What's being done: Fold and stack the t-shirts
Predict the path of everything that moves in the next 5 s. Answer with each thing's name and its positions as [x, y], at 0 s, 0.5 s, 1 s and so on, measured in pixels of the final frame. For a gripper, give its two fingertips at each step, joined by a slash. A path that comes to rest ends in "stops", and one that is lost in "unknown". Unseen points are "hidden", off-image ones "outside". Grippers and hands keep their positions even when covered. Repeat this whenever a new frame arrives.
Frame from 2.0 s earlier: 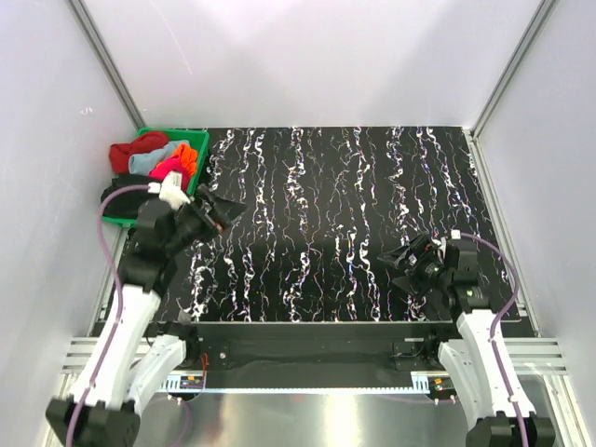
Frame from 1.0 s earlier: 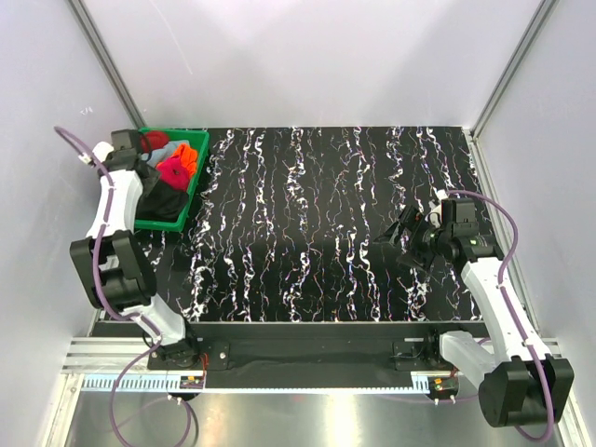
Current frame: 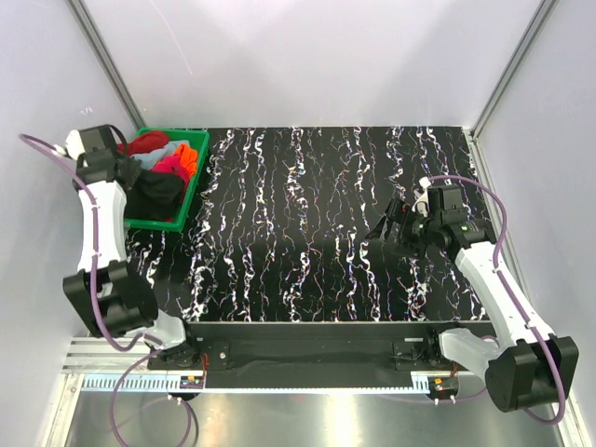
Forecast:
black t-shirt: [149, 192] [181, 126] [283, 236] [285, 239] [292, 244] [309, 253] [313, 259] [315, 265] [315, 266] [313, 265] [306, 255]
left gripper: [141, 170]/[137, 176] [192, 112]/[189, 121] [239, 199]/[243, 222] [252, 230]/[250, 240] [267, 253]/[260, 253] [282, 250]/[275, 250] [286, 260]/[272, 262] [302, 274]/[283, 274] [315, 278]/[296, 278] [309, 277]/[298, 277] [281, 256]/[276, 257]
right gripper: [365, 237]/[389, 251] [361, 239]/[386, 251] [353, 236]/[377, 249] [340, 236]/[356, 243] [335, 236]/[345, 238] [358, 239]/[366, 242] [356, 248]/[368, 253] [353, 276]/[369, 284] [353, 293]/[367, 301] [361, 291]/[368, 297] [383, 267]/[387, 271]

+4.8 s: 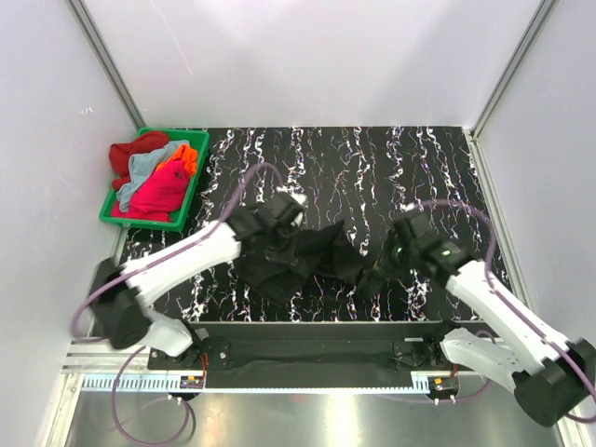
black t-shirt: [305, 258] [306, 251] [307, 245] [314, 226] [317, 220] [317, 221] [317, 221] [317, 221] [317, 220] [320, 218] [318, 191]
left gripper: [297, 264]/[292, 264] [257, 244]/[253, 248] [216, 224]/[214, 232] [232, 182]/[227, 185] [250, 193]/[235, 193] [249, 247]/[230, 252] [261, 268]/[243, 276] [269, 266]/[256, 274] [269, 260]/[263, 266] [267, 246]/[262, 250] [247, 162]/[243, 168]
right gripper: [372, 269]/[377, 273] [399, 264]/[403, 269] [425, 258]/[429, 265] [431, 217]/[436, 223] [421, 200]/[435, 214] [418, 221]/[433, 234] [419, 229]/[433, 240] [422, 229]/[434, 240] [423, 231]/[432, 241] [424, 233]/[430, 239] [441, 182]/[445, 186]

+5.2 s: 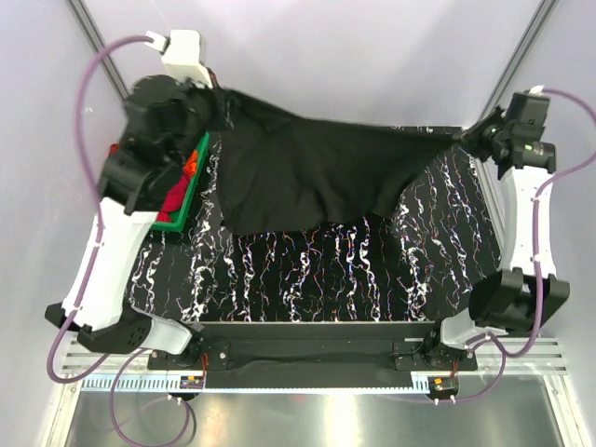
black t-shirt: [314, 168] [273, 188] [314, 245] [356, 251] [355, 231] [355, 232] [357, 238] stops
left gripper: [231, 96]/[229, 105] [75, 152]/[70, 158] [181, 132]/[176, 141] [286, 156]/[281, 159] [291, 161]/[286, 164] [286, 172]/[281, 174] [288, 198]/[284, 200] [283, 217]/[279, 219] [286, 222]/[269, 222] [277, 209]/[256, 213] [280, 204]/[272, 208]
right gripper: [453, 139]/[457, 142] [484, 161]/[485, 168] [466, 158]/[468, 165] [437, 167]/[441, 171] [437, 167]/[441, 171] [441, 162]/[444, 166] [443, 169]/[447, 173] [445, 179]/[449, 183] [445, 184]/[454, 193] [447, 175]/[462, 193] [421, 177]/[436, 189]

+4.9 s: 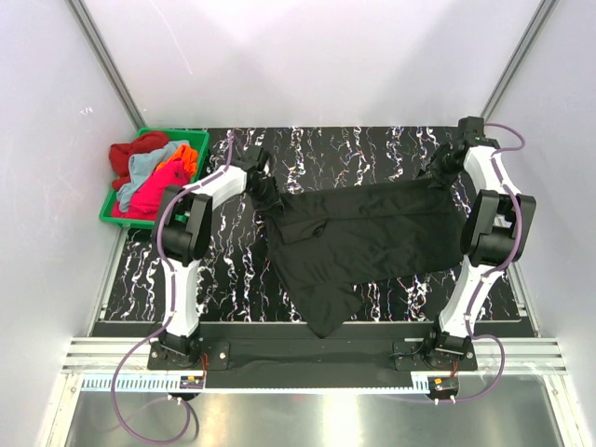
black t-shirt: [359, 242] [335, 226] [334, 226] [333, 225] [333, 225] [334, 225] [334, 225] [336, 219] [340, 210] [342, 203] [340, 202]
left gripper: [282, 208]/[275, 211] [265, 183]/[256, 187] [253, 226]/[235, 230] [254, 263]/[231, 269] [264, 279]/[243, 284] [267, 280]/[253, 283] [265, 278]/[257, 279] [264, 256]/[258, 257] [264, 223]/[259, 224] [266, 195]/[261, 197] [262, 195]/[254, 197]
right gripper: [422, 174]/[437, 186] [416, 196]/[431, 208] [429, 217]/[443, 236] [431, 238]/[445, 256] [428, 248]/[442, 262] [427, 251]/[439, 261] [429, 254]/[436, 260] [431, 243]/[436, 248] [435, 225]/[439, 228] [437, 202]/[441, 206] [433, 180]/[442, 189]

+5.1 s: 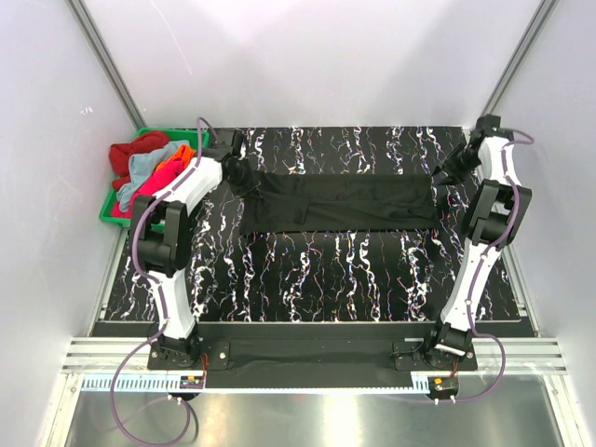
black t-shirt: [340, 202] [340, 203] [339, 204] [335, 218] [333, 227] stops
left gripper: [261, 196]/[252, 197] [260, 205]/[240, 210] [259, 225]/[241, 229] [251, 245]/[235, 248] [248, 240]/[227, 243] [258, 236]/[237, 240] [258, 233]/[241, 236] [258, 229]/[245, 231] [258, 225]/[250, 226] [253, 220]/[247, 221] [248, 215]/[244, 217]
right gripper: [432, 174]/[442, 184] [430, 191]/[440, 206] [418, 209]/[430, 220] [410, 231]/[424, 239] [412, 237]/[428, 247] [420, 230]/[435, 239] [421, 231]/[433, 239] [421, 232]/[430, 238] [422, 233]/[427, 236] [424, 228]/[429, 232] [425, 223]/[430, 226]

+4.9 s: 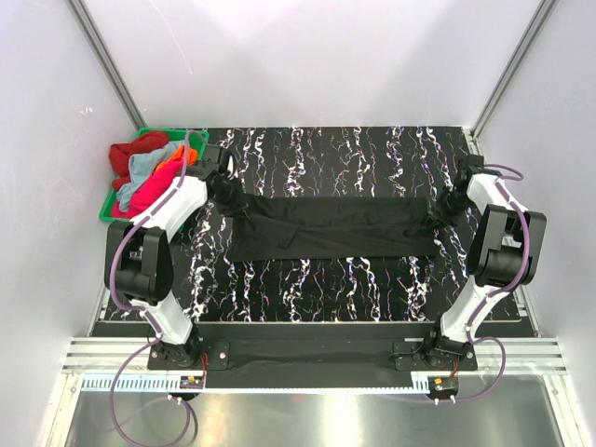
left gripper: [249, 215]/[244, 217] [246, 213]/[241, 215] [247, 206]/[229, 212] [249, 243]/[230, 246] [244, 253]/[225, 254] [262, 233]/[242, 237] [267, 227]/[246, 233] [273, 198]/[251, 201] [266, 168]/[246, 173] [290, 179]/[270, 188] [302, 179]/[282, 189]
right gripper: [426, 223]/[430, 227] [425, 218]/[429, 222] [427, 205]/[437, 215] [414, 221]/[429, 230] [413, 245]/[427, 254] [392, 229]/[409, 241] [372, 247]/[392, 254] [342, 261]/[363, 269] [322, 251]/[344, 258] [349, 247]/[372, 253] [349, 252]/[372, 258]

